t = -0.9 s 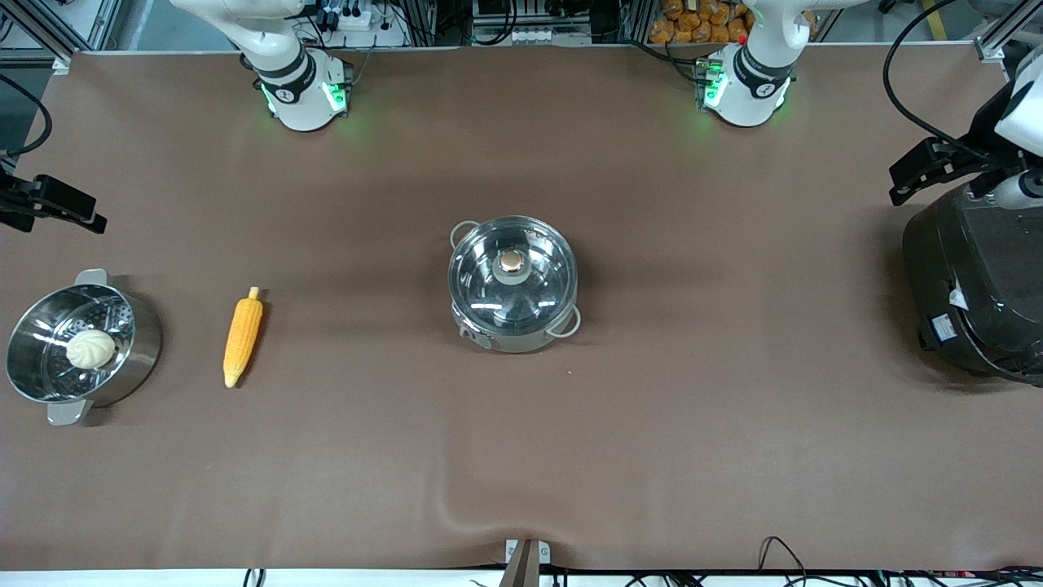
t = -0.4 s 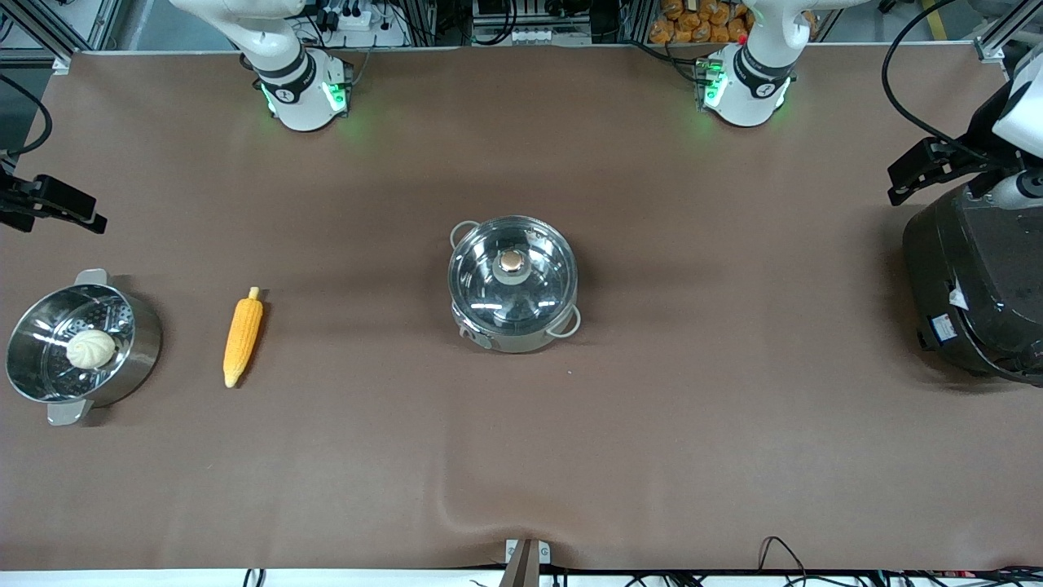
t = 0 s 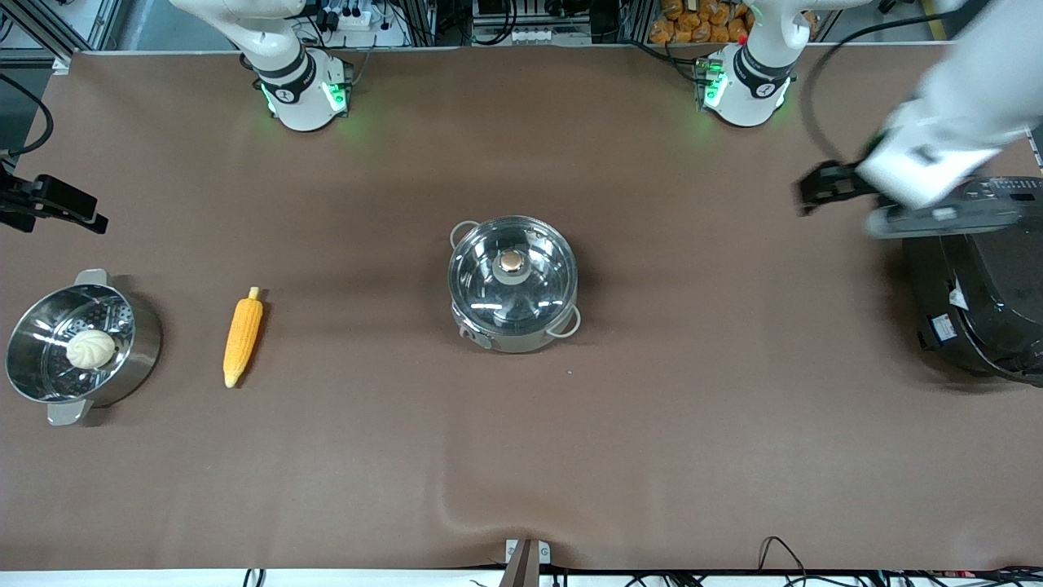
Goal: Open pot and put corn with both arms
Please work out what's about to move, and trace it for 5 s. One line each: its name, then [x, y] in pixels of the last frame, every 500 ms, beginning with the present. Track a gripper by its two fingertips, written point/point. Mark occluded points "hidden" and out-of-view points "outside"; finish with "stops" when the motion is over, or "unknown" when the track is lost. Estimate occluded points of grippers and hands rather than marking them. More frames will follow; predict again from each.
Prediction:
glass pot lid: [512, 272] [512, 272] [512, 272] [512, 272] [512, 272] [512, 272] [524, 274] [596, 288] [731, 327] [750, 338] [748, 326]
yellow corn cob: [243, 338] [243, 338] [243, 338] [243, 338] [243, 338] [243, 338] [243, 338] [243, 338] [244, 343] [249, 343] [362, 317]
robot's left gripper: [808, 211]/[877, 206] [590, 235]/[643, 216] [505, 255]/[550, 232] [494, 263]/[537, 241] [490, 272]/[532, 251] [497, 269]/[520, 257] [499, 267]/[522, 255] [589, 278]/[616, 263] [733, 323]/[760, 311] [749, 337]/[772, 328] [740, 319]/[760, 312]
robot's right gripper: [36, 226]/[102, 227] [36, 226]/[102, 227] [35, 227]/[102, 228] [47, 242]/[112, 242] [83, 282]/[143, 283] [127, 305]/[176, 311] [200, 312]/[241, 320] [225, 320]/[261, 325] [237, 330]/[254, 332] [238, 329]/[255, 330] [347, 304]/[365, 302]

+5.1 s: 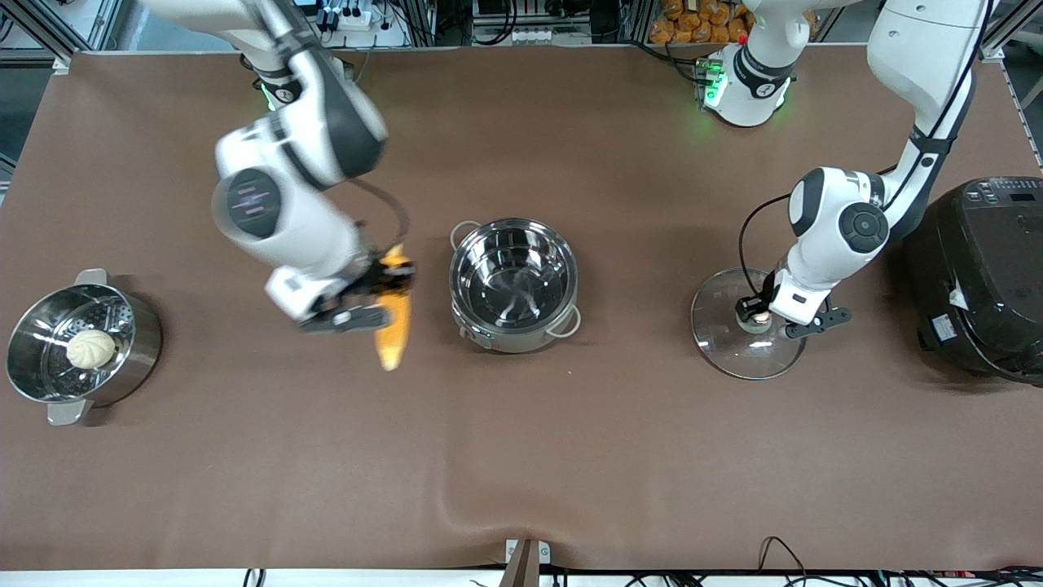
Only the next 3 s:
yellow corn cob: [393, 310] [503, 275] stops
robot's left gripper: [744, 319]/[764, 312] [748, 326]/[788, 313] [817, 265]/[879, 250] [877, 216]/[946, 205] [893, 207]/[964, 198] [887, 209]/[957, 201] [885, 212]/[955, 203]
robot's right gripper: [383, 292]/[400, 291] [494, 248]/[510, 246] [496, 261]/[525, 258] [470, 276]/[518, 274] [304, 311]/[358, 316] [155, 248]/[215, 250] [28, 195]/[91, 202]

